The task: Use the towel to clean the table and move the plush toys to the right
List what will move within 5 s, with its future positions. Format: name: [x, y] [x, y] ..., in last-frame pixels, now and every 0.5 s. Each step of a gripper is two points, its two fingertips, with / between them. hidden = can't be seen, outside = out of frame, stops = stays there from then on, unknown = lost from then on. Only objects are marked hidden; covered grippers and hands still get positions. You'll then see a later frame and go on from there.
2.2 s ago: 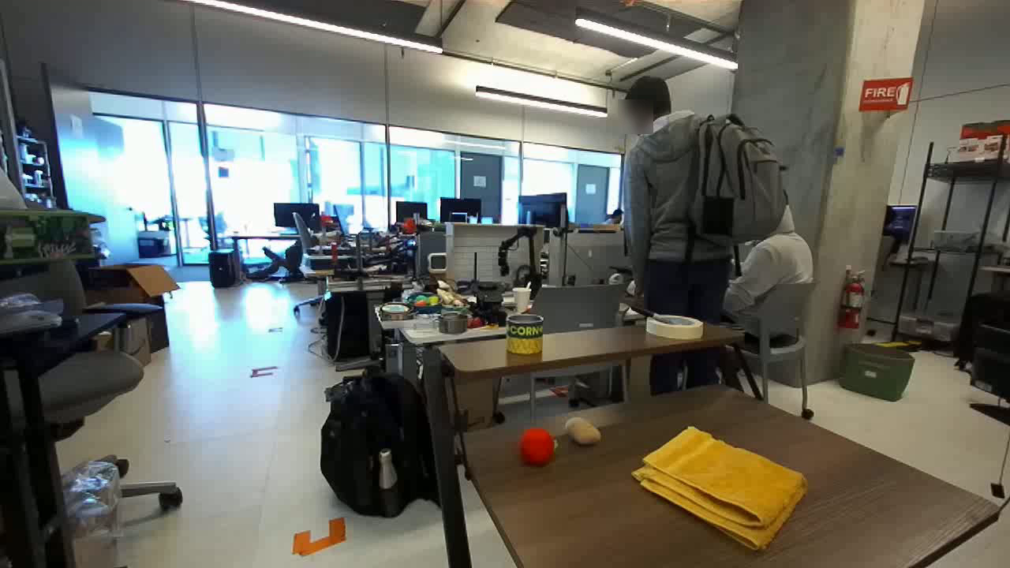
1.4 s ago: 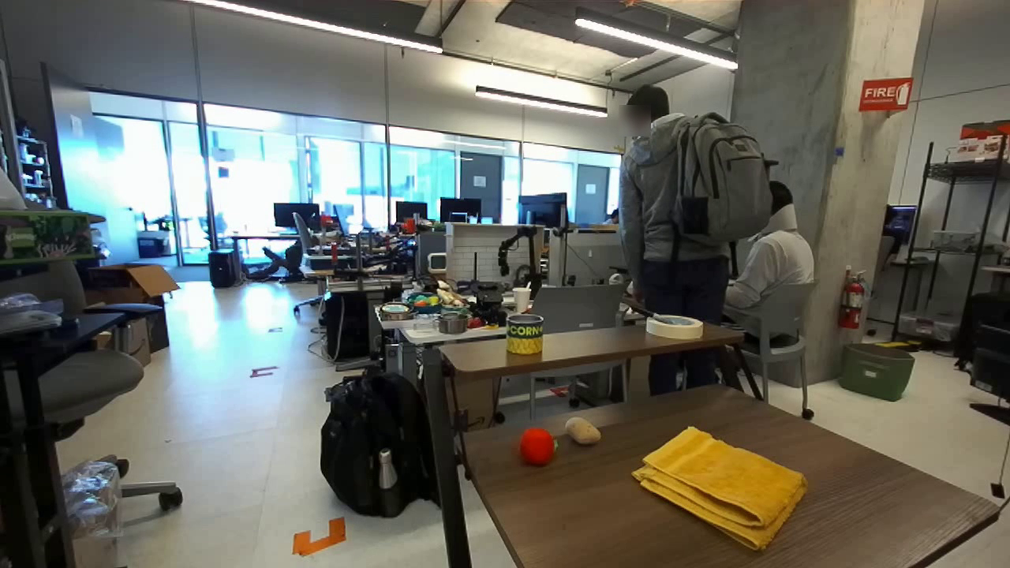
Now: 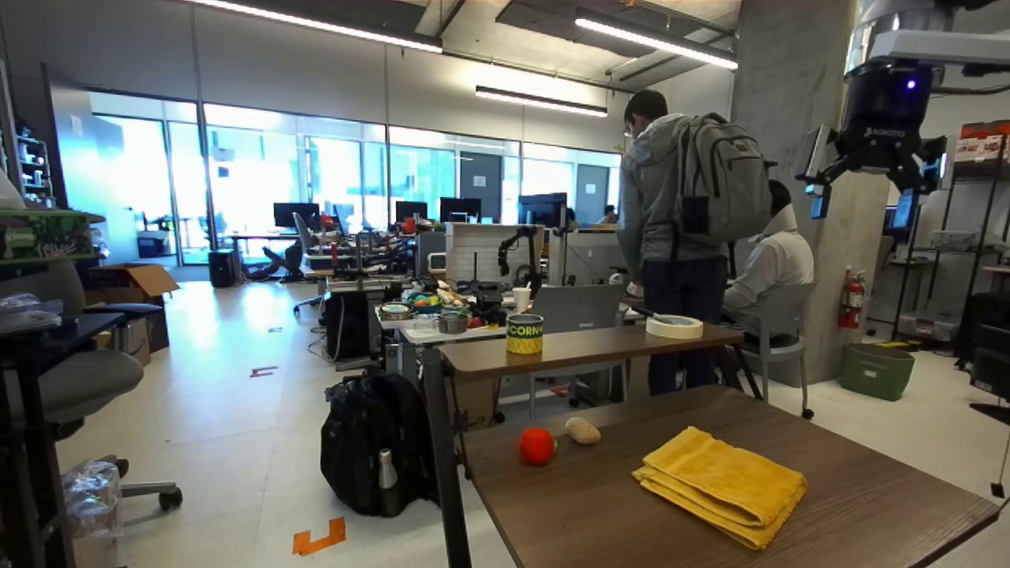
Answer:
yellow folded towel: [721, 484] [721, 484] [721, 484] [721, 484] [721, 484] [721, 484] [721, 484] [721, 484] [716, 482] [716, 478] [773, 450]
gripper: [901, 227]/[823, 220] [878, 308]/[802, 308] [851, 386]/[780, 388] [839, 408]/[779, 421] [823, 419]/[772, 444] [808, 416]/[756, 439] [784, 459]/[727, 467] [783, 474]/[726, 478] [763, 471]/[705, 474] [749, 482]/[691, 482] [810, 472]/[749, 459]

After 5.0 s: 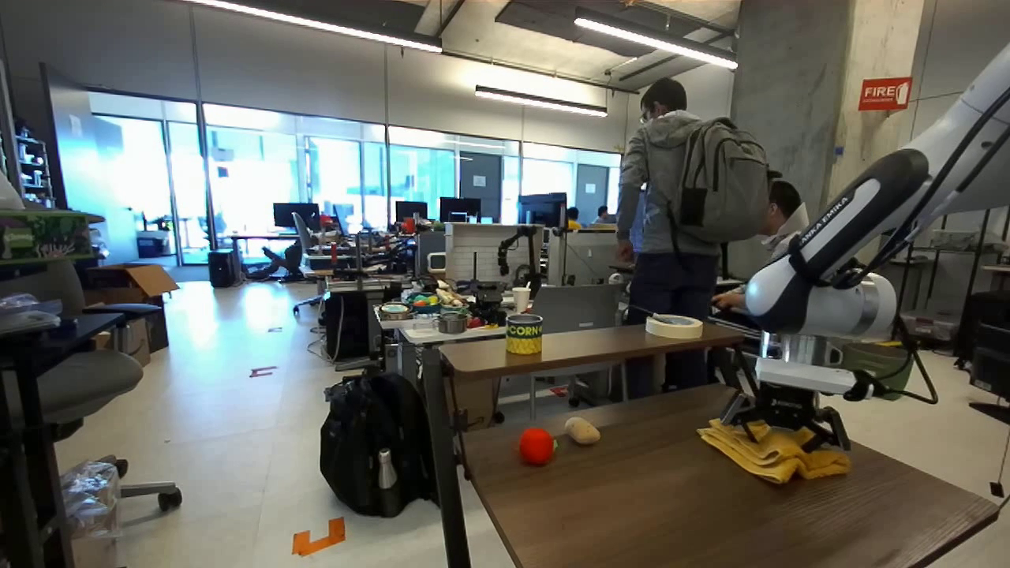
yellow folded towel: [773, 450] [769, 448] [759, 426] [735, 423] [709, 439] [721, 447] [746, 452] [769, 458] [752, 456] [702, 441] [720, 424]
gripper: [810, 472]/[749, 459] [804, 469]/[744, 457] [787, 446]/[733, 432] [771, 442]/[719, 428] [737, 452]/[680, 447] [732, 442]/[678, 438] [774, 442]/[724, 453] [794, 444]/[754, 463] [777, 456]/[735, 469] [721, 447]/[675, 453] [755, 429]/[706, 431]

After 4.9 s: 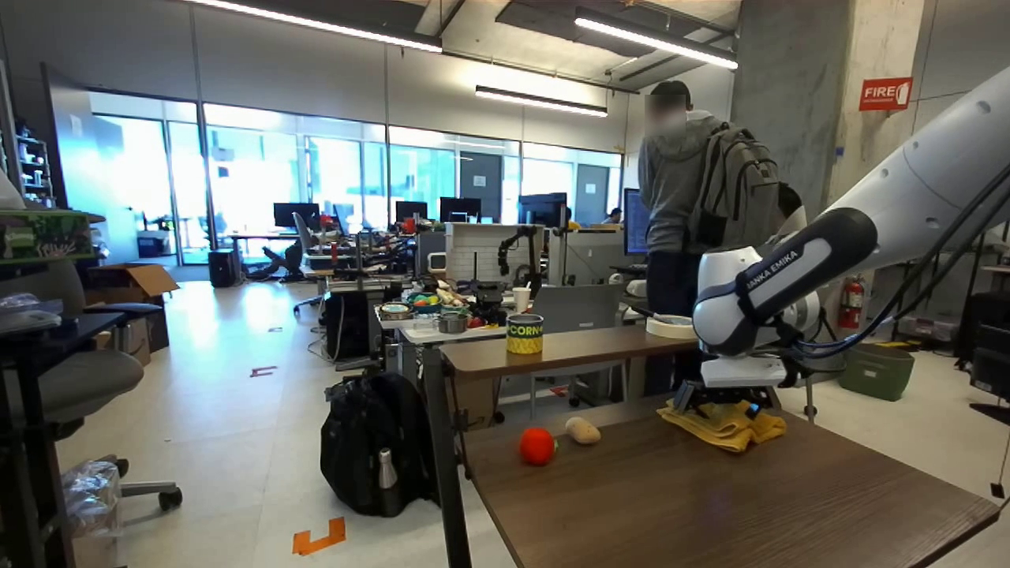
yellow folded towel: [723, 423] [704, 434] [709, 450] [753, 473] [836, 484] [842, 492] [839, 496] [839, 497] [805, 478] [771, 459] [768, 449]
gripper: [751, 429]/[703, 432] [737, 435]/[692, 440] [722, 461]/[681, 479] [782, 473]/[737, 494] [875, 486]/[818, 498] [888, 491]/[837, 507] [838, 491]/[810, 530] [865, 478]/[826, 509] [885, 468]/[831, 482] [806, 453]/[757, 465] [793, 448]/[744, 460]

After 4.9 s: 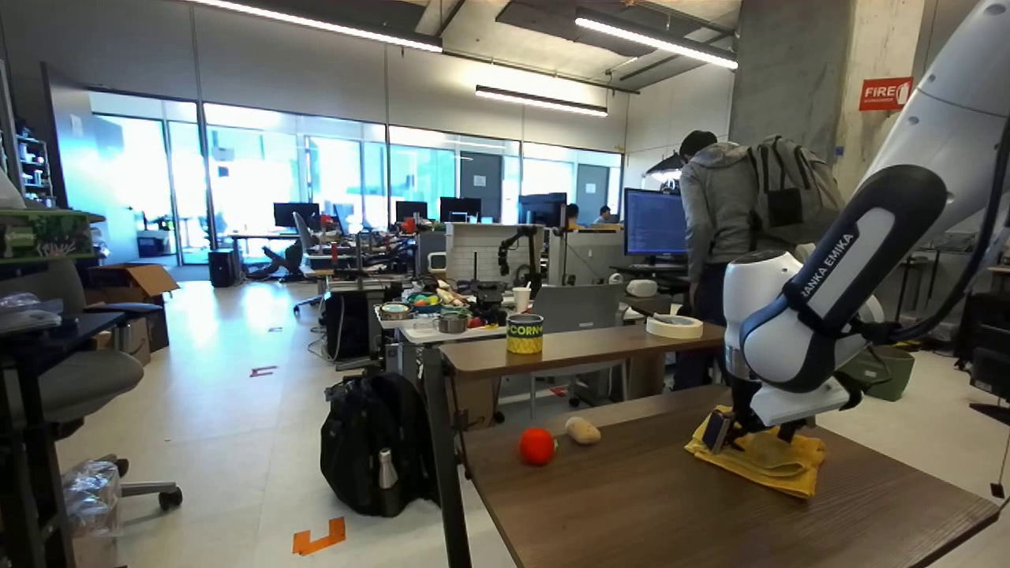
yellow folded towel: [756, 453] [787, 442] [777, 449] [728, 479] [718, 544] [694, 522] [757, 493] [835, 465] [814, 486] [761, 536] [724, 556]
gripper: [784, 451]/[736, 465] [839, 437]/[786, 447] [799, 437]/[753, 455] [744, 459]/[707, 495] [726, 520]/outside [684, 491]/[666, 559] [766, 449]/[737, 488] [848, 448]/[823, 482] [811, 462]/[808, 509] [741, 493]/[769, 565] [694, 525]/outside

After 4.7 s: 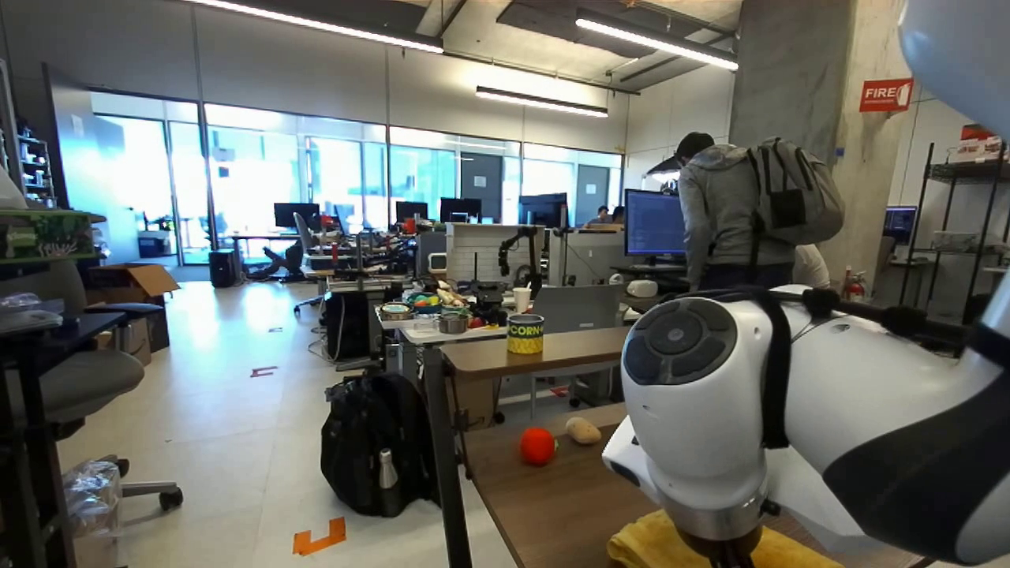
yellow folded towel: [729, 565] [719, 548] [712, 536] stops
gripper: [708, 524]/outside [707, 475]/[724, 546] [791, 427]/[806, 473] [785, 420]/[792, 463] [789, 416]/[776, 438] [742, 398]/[720, 405] [739, 397]/[717, 404] [667, 350]/[637, 346] [616, 366]/[581, 352] [619, 380]/[583, 366] [576, 422]/[533, 420]

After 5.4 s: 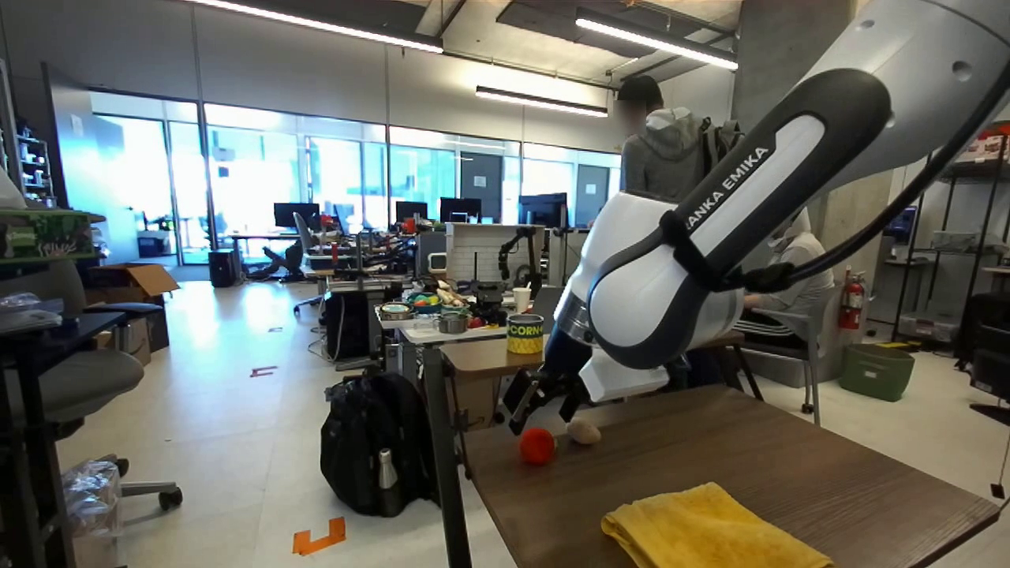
red plush tomato: [538, 447] [540, 449] [516, 446] [495, 445] [490, 444] [490, 446] [491, 447] [491, 446] [498, 445] [530, 423] [566, 397]
gripper: [562, 418]/[517, 430] [568, 450]/[528, 465] [537, 452]/[521, 457] [511, 458]/[510, 458] [509, 435]/[501, 436] [542, 403]/[510, 406] [546, 414]/[502, 416] [523, 428]/[476, 428] [521, 438]/[499, 434] [513, 429]/[511, 428] [537, 395]/[535, 394]

